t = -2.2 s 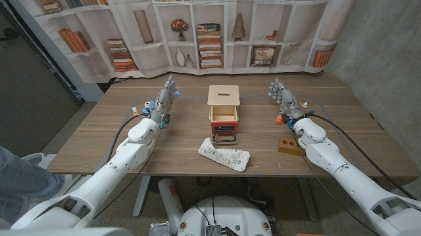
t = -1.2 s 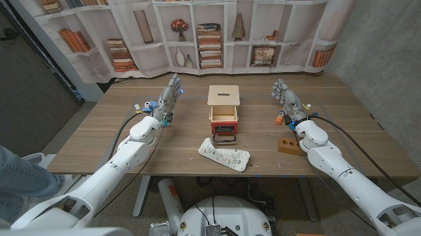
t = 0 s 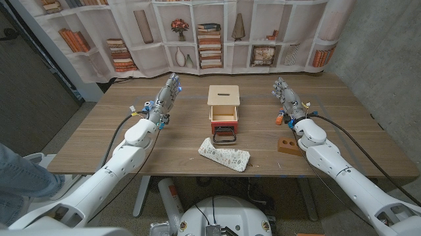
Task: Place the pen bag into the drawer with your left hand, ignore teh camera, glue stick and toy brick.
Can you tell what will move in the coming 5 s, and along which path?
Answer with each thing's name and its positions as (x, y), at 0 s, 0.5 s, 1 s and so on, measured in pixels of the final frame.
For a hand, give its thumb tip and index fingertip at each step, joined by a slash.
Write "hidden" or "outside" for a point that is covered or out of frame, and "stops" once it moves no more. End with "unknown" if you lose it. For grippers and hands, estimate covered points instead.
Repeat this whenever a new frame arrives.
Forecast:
left robot hand: (180, 88)/(174, 73) (180, 89)/(174, 75) (181, 90)/(174, 77) (183, 91)/(176, 78) (184, 91)/(178, 79) (184, 89)/(183, 79) (185, 88)/(187, 79) (187, 88)/(190, 79) (190, 88)/(193, 79) (195, 91)/(197, 79) (199, 93)/(200, 80)

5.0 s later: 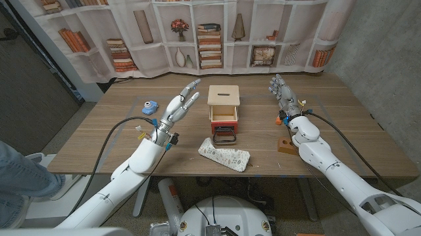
left robot hand: (199, 93)/(200, 80) (202, 96)/(203, 82) (205, 99)/(205, 84) (208, 103)/(207, 86) (211, 107)/(210, 89) (215, 111)/(213, 92) (219, 115)/(217, 95) (224, 120)/(221, 98) (227, 124)/(223, 100) (228, 130)/(224, 102) (228, 135)/(225, 106)

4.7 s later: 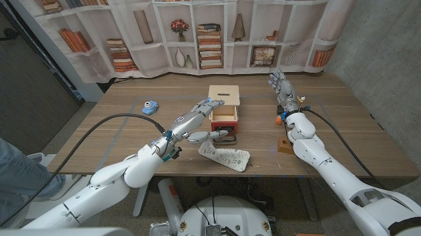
left robot hand: (228, 132)/(224, 102) (228, 136)/(225, 108) (228, 140)/(227, 113) (228, 143)/(227, 116) (228, 146)/(228, 119) (229, 151)/(230, 124) (230, 155)/(233, 128) (231, 159)/(235, 132) (231, 160)/(234, 134) (230, 161)/(234, 136) (231, 163)/(235, 138)

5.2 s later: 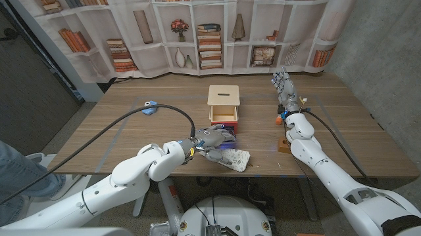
left robot hand: (232, 163)/(236, 139) (234, 167)/(238, 143) (235, 169)/(239, 146) (234, 168)/(239, 147) (232, 163)/(239, 147) (234, 160)/(237, 147) (235, 157)/(236, 147) (235, 157)/(236, 147) (234, 156)/(236, 147) (235, 154)/(236, 145) (235, 151)/(236, 143)
right robot hand: (272, 81)/(284, 67) (273, 82)/(285, 68) (275, 83)/(286, 70) (276, 85)/(288, 72) (277, 87)/(289, 73) (279, 89)/(291, 75) (280, 90)/(292, 75) (281, 90)/(294, 76) stops

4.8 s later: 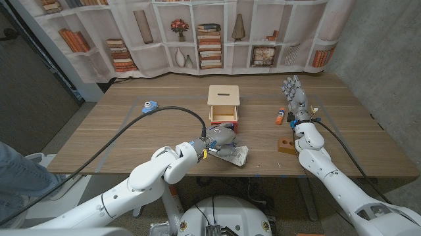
white patterned pen bag: (227, 151) (228, 149) (229, 146) (230, 142) (232, 139) (233, 136) (230, 131) (227, 126) (224, 121) (221, 116) (219, 111)
left robot hand: (235, 152)/(236, 144) (236, 150)/(237, 142) (237, 147)/(239, 138) (238, 143)/(240, 135) (239, 140)/(242, 131) (240, 137)/(243, 128) (236, 133)/(238, 124) (232, 127)/(235, 120) (228, 122)/(230, 114) (225, 117)/(228, 109) (223, 112)/(225, 105)

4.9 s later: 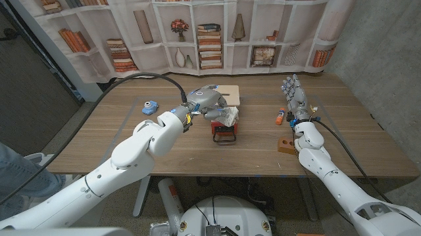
white patterned pen bag: (220, 112) (218, 108) (219, 105) (220, 103) (221, 104) (224, 107) (226, 110) stops
left robot hand: (223, 113)/(226, 106) (222, 108)/(224, 101) (223, 105)/(226, 98) (224, 103)/(226, 97) (224, 103)/(226, 98) (227, 107)/(229, 102) (230, 111)/(231, 106) (228, 113)/(230, 107) stops
right robot hand: (282, 88)/(295, 74) (284, 90)/(296, 75) (284, 91)/(297, 77) (285, 92)/(297, 78) (284, 93)/(297, 79) (284, 93)/(297, 80) (285, 94)/(297, 81) stops

